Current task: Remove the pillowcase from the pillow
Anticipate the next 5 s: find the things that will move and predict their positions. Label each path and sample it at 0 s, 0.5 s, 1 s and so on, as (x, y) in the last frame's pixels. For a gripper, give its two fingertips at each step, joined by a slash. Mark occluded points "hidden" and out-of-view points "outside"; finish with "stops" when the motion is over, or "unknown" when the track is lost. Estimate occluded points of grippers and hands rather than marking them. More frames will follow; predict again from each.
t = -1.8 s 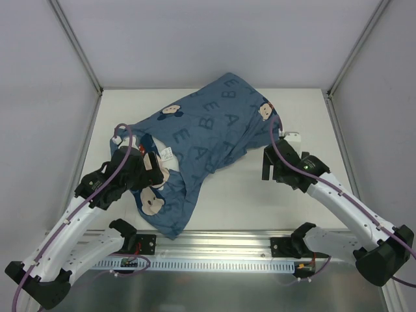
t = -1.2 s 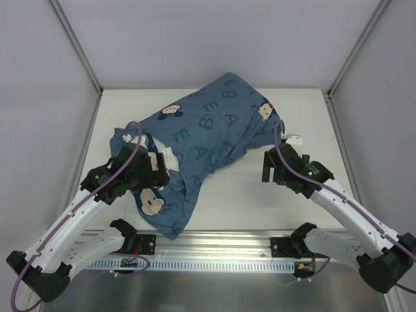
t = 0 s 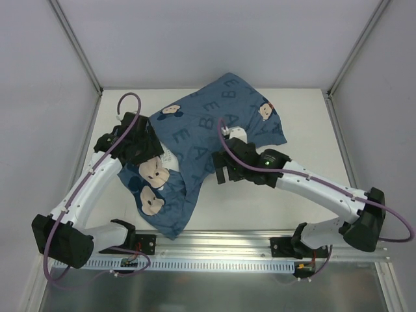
blue patterned pillowcase: (198, 146) (201, 149) (206, 149) (211, 148) (211, 153) (209, 158) (207, 164) (214, 152) (243, 160) (264, 178) (270, 185)
white pillow: (203, 135) (208, 140) (210, 141) (211, 141) (212, 141) (212, 144) (211, 146) (218, 143) (239, 156) (256, 173) (263, 180)
robot's left gripper: (146, 159)/(162, 153) (172, 180)/(173, 180) (198, 183)/(198, 183) (185, 197)/(186, 197) (216, 216)/(216, 216) (179, 197)/(179, 197) (169, 196)/(170, 196) (169, 191)/(169, 190) (174, 167)/(175, 167) (175, 160)/(175, 160) (173, 178)/(173, 177)
robot's right gripper: (220, 174)/(244, 168) (213, 182)/(236, 176) (226, 176)/(243, 172) (234, 141)/(234, 141) (256, 103)/(256, 103) (214, 160)/(234, 149) (191, 174)/(204, 157) (211, 136)/(211, 136) (260, 133)/(260, 133) (270, 147)/(271, 147) (204, 156)/(225, 147)

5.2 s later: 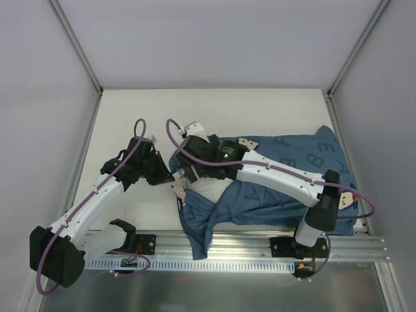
blue patterned pillowcase: (272, 184) (270, 183) (260, 180) (266, 181) (273, 177) (273, 177) (276, 172) (270, 174) (272, 192) (274, 196) (276, 196)
white pillow: (264, 181) (265, 181) (256, 176) (263, 176) (270, 173) (270, 173) (271, 174) (266, 175) (274, 188) stops
robot's left gripper: (173, 179)/(174, 178) (172, 185)/(172, 185) (178, 181)/(179, 181) (185, 177)/(188, 176) (191, 188)/(208, 185) (203, 188)/(211, 186) (199, 208)/(201, 208) (191, 193)/(192, 193) (181, 162)/(198, 158) (204, 184)/(219, 188) (198, 164)/(198, 164)
robot's right gripper: (194, 171)/(215, 160) (208, 176)/(208, 176) (211, 159)/(211, 159) (224, 159)/(224, 159) (229, 154)/(230, 154) (227, 154)/(228, 154) (235, 142)/(236, 142) (233, 149)/(233, 149) (232, 181)/(232, 181) stops

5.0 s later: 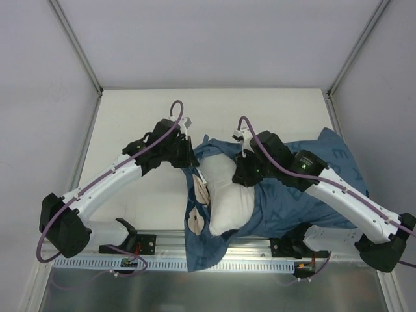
blue patterned pillowcase: (276, 196) (282, 192) (284, 191) (283, 192) (277, 188) (275, 185) (273, 183) (248, 176) (215, 166) (210, 163) (207, 160)
white pillow: (273, 190) (271, 192) (272, 191) (271, 188) (264, 181) (261, 177) (261, 176) (236, 169) (201, 161) (198, 157) (196, 154)
robot's left gripper: (198, 164)/(198, 164) (199, 147)/(200, 147) (204, 149)/(204, 149) (172, 133)/(190, 124) (180, 161)/(198, 156) (198, 179)/(215, 177) (213, 174)/(214, 174) (179, 163)/(180, 163) (140, 154)/(140, 153) (135, 148)/(136, 147) (134, 146)/(135, 145)
robot's right gripper: (234, 179)/(234, 179) (240, 185)/(240, 185) (241, 190)/(241, 190) (239, 177)/(239, 177) (224, 159)/(225, 158) (219, 155)/(219, 155) (213, 151)/(235, 144) (270, 157)/(296, 159) (279, 182)/(298, 192) (260, 197)/(279, 203) (257, 193)/(271, 197)

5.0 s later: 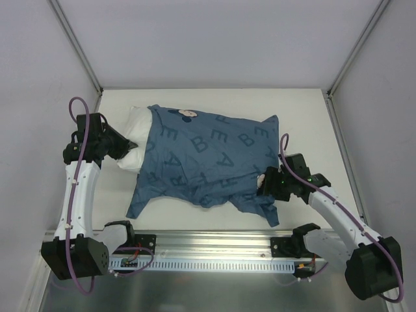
blue patterned pillowcase: (207, 161) (207, 159) (206, 159) (207, 160) (214, 157) (209, 165) (205, 163) (214, 163) (218, 172) (220, 175) (222, 176)
white pillow: (196, 154) (196, 153) (194, 153) (192, 156) (194, 152) (192, 162) (186, 161) (199, 160) (201, 168) (202, 172) (205, 171)
robot's left gripper: (134, 146)/(135, 145) (134, 145)/(135, 144) (134, 145)/(134, 144) (125, 151)/(125, 150) (119, 137)/(119, 136) (123, 155)/(123, 153) (115, 155)/(115, 154) (140, 155)/(141, 154) (128, 162)/(144, 147) (128, 154)/(145, 137) (155, 146)/(155, 145)
robot's right gripper: (258, 193)/(270, 197) (257, 199)/(273, 205) (265, 201)/(266, 202) (279, 186)/(279, 187) (301, 145)/(301, 145) (287, 182)/(291, 186) (288, 153)/(308, 165) (238, 133)/(252, 135) (256, 154)/(256, 154) (256, 156)/(256, 156) (257, 150)/(279, 151)

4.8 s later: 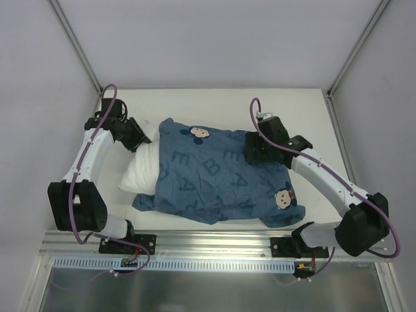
blue patterned pillowcase: (220, 175) (226, 176) (229, 175) (232, 163) (241, 152) (250, 170) (231, 167) (237, 174) stops
white pillow: (202, 172) (209, 171) (211, 171) (211, 160) (219, 148) (230, 163) (212, 163) (218, 172) (222, 174) (222, 174) (219, 172)
robot's left gripper: (147, 148)/(153, 143) (154, 145)/(155, 144) (153, 147)/(153, 147) (137, 142)/(138, 142) (128, 135)/(129, 134) (118, 150)/(118, 149) (140, 138)/(158, 125) (157, 157)/(175, 147) (140, 150)/(156, 135) (146, 150)/(162, 135) (155, 134)/(156, 134)
robot's right gripper: (248, 157)/(266, 156) (275, 138)/(295, 148) (278, 142)/(279, 143) (293, 125)/(293, 125) (309, 118)/(309, 119) (312, 152)/(312, 153) (277, 127)/(286, 132) (271, 128)/(291, 135) (269, 135)/(290, 142) (270, 139)/(291, 145) (289, 133)/(309, 145)

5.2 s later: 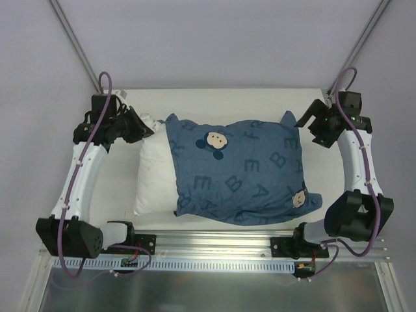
blue patterned pillowcase: (239, 172) (239, 172) (240, 161) (234, 169) (232, 161) (236, 158) (233, 153) (224, 151) (221, 151) stops
white pillow: (218, 171) (218, 172) (220, 162) (211, 169) (205, 164) (198, 161) (193, 157) (191, 155) (190, 156) (192, 155) (192, 150)
robot's left gripper: (152, 133)/(153, 132) (153, 137)/(154, 136) (144, 133)/(145, 133) (132, 135)/(133, 135) (124, 134)/(124, 133) (116, 134)/(116, 133) (105, 126)/(105, 125) (105, 132)/(120, 115) (124, 180)/(145, 169) (144, 179)/(149, 175) (142, 157)/(143, 157)
robot's right gripper: (295, 126)/(312, 140) (281, 132)/(281, 132) (310, 124)/(311, 124) (303, 138)/(303, 138) (327, 121)/(327, 121) (336, 131)/(336, 131) (339, 121)/(339, 121) (303, 134)/(321, 150) (274, 162)/(295, 171) (269, 164)/(289, 172) (266, 169)/(287, 176)

